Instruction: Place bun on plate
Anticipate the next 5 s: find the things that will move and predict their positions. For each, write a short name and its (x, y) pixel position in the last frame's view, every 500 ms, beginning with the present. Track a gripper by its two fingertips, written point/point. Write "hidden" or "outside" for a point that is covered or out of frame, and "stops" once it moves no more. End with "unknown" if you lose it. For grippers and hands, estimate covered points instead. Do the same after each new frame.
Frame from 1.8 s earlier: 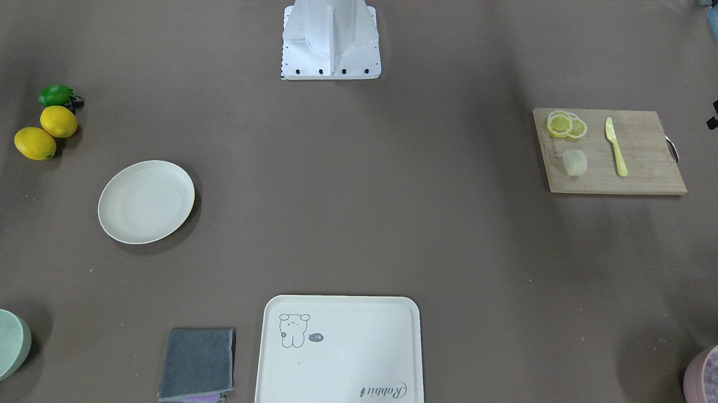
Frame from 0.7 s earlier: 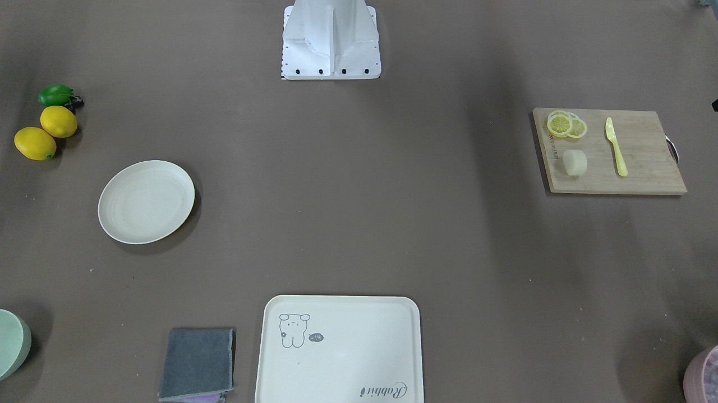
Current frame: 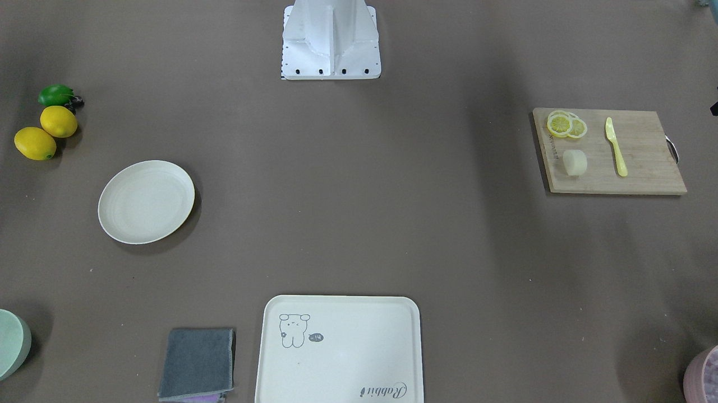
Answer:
round white plate: (146, 201) (146, 201) (146, 201) (146, 201) (146, 201) (148, 201) (159, 196) (198, 185) (264, 167) (306, 160) (324, 165)
robot's left gripper: outside/(713, 113) outside/(715, 114) outside/(715, 114) outside/(716, 115) outside/(717, 115) outside/(717, 115) outside/(717, 114) outside/(717, 115) outside/(706, 123) (680, 142)/(644, 140) (625, 151)/(591, 151)
robot's right gripper: outside outside outside (58, 177)/(20, 186) (107, 195)/(72, 203) (122, 202)/(95, 209) (123, 201)/(117, 203) (143, 191)/(140, 191) (226, 169)/(223, 170) (281, 156)/(279, 156) (294, 163)/(292, 163)

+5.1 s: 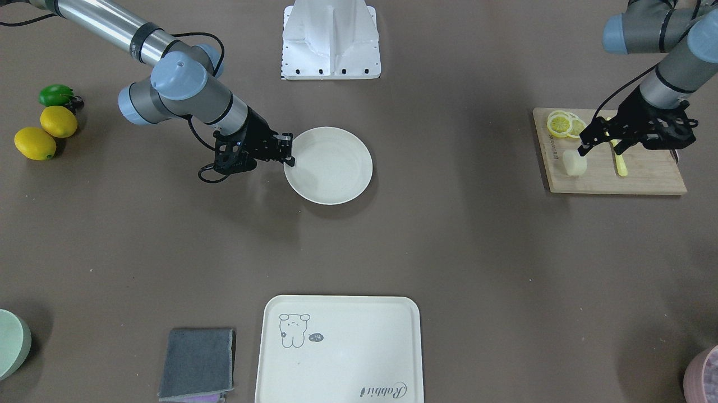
pale steamed bun: (574, 162) (574, 162) (575, 162) (576, 160) (576, 156) (540, 161) (490, 170) (421, 170) (352, 169) (335, 169) (331, 168)
robot's left gripper: (616, 152)/(582, 153) (595, 162)/(563, 164) (591, 167)/(562, 168) (586, 163)/(569, 164) (583, 159)/(574, 159) (563, 159)/(560, 159) (490, 172)/(485, 173) (393, 169)/(387, 170) (347, 171)/(340, 172) (338, 169)/(329, 170) (340, 166)/(323, 169)
robot's right gripper: (294, 164)/(292, 164) (296, 165)/(290, 166) (302, 168)/(276, 172) (302, 169)/(271, 174) (303, 167)/(272, 172) (260, 174)/(229, 178) (169, 185)/(139, 189) (73, 190)/(39, 197) (7, 195)/outside outside outside

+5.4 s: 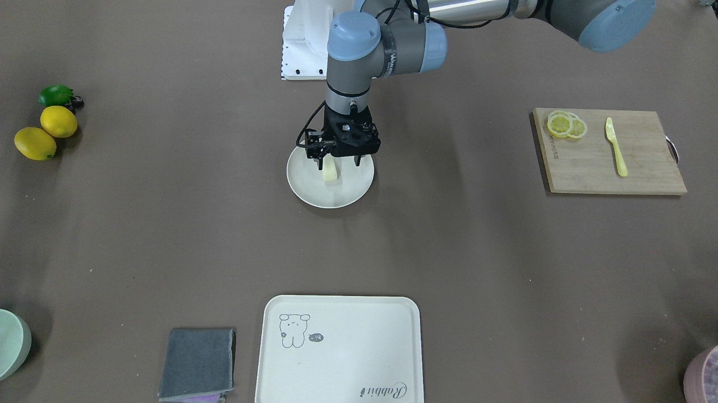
robot's left gripper: (355, 164)/(322, 168) (459, 187)/(416, 186) (645, 207)/(594, 197) outside/(712, 167) outside outside outside outside outside stops

